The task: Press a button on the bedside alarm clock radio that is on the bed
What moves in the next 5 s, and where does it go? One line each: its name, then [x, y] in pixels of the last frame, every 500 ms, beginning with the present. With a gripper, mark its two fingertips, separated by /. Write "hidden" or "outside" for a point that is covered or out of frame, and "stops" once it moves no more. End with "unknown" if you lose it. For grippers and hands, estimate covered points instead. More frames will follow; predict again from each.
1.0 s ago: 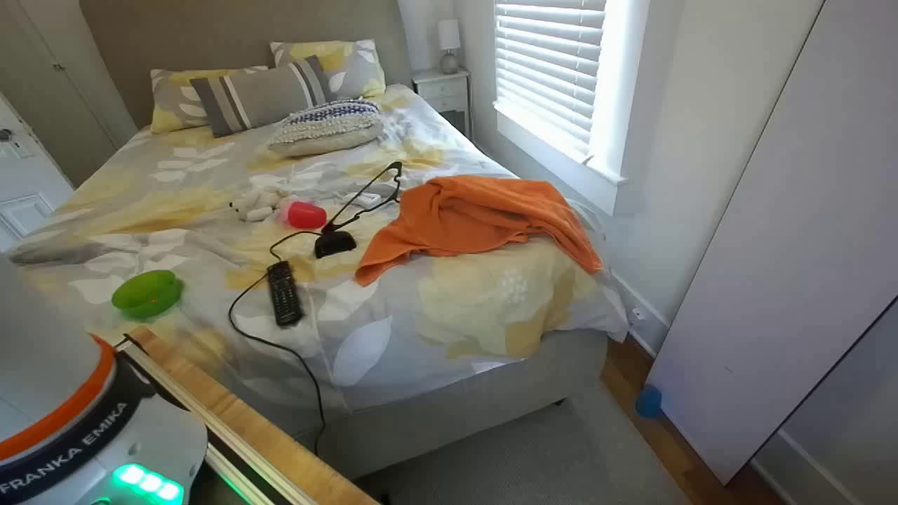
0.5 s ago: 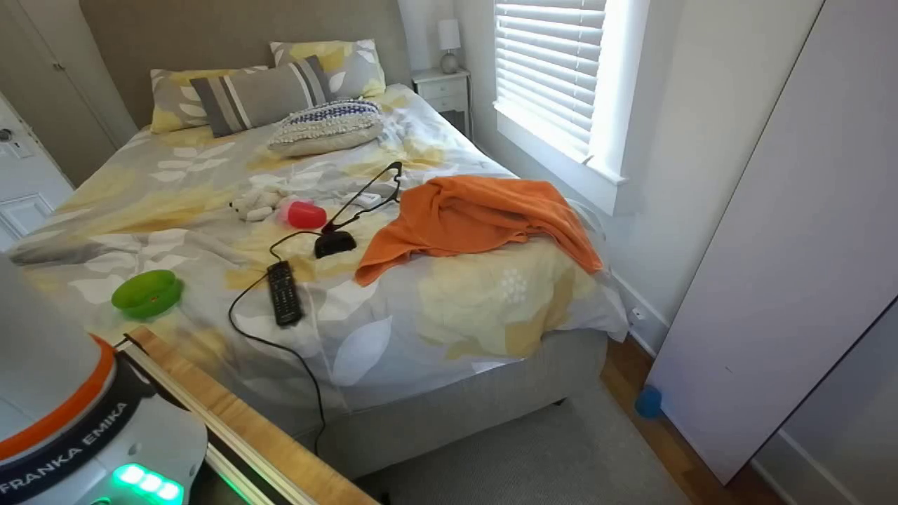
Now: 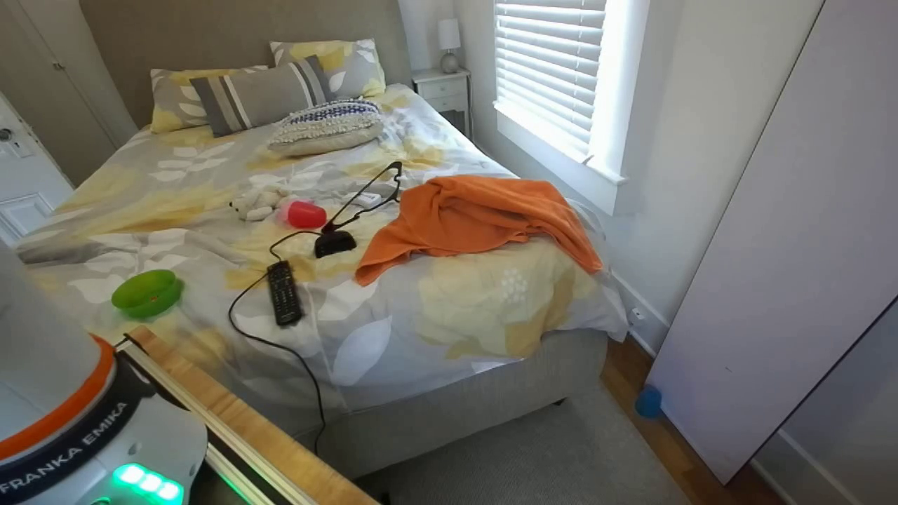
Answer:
gripper: outside [199, 44]/[137, 42] [229, 94]/[175, 99] [272, 138]/[229, 148] [305, 150]/[267, 161] [322, 162]/[287, 172] [323, 159]/[288, 169] [323, 159]/[288, 169] [316, 172]/[281, 182] [325, 192]/[307, 196] [323, 210]/[322, 210]

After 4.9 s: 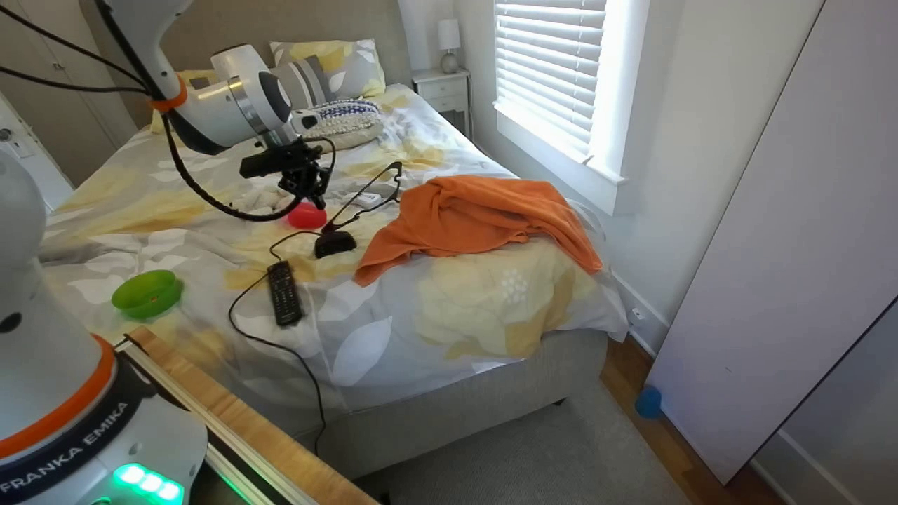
gripper: [323, 207]/[322, 207] [322, 218]/[321, 218] [331, 222]/[330, 222] [335, 227]/[335, 227] [340, 228]/[340, 228] [342, 229]/[342, 229] [342, 231]/[342, 231] [343, 234]/[342, 234] [347, 232]/[346, 232] [344, 208]/[344, 208] [327, 189]/[313, 190]

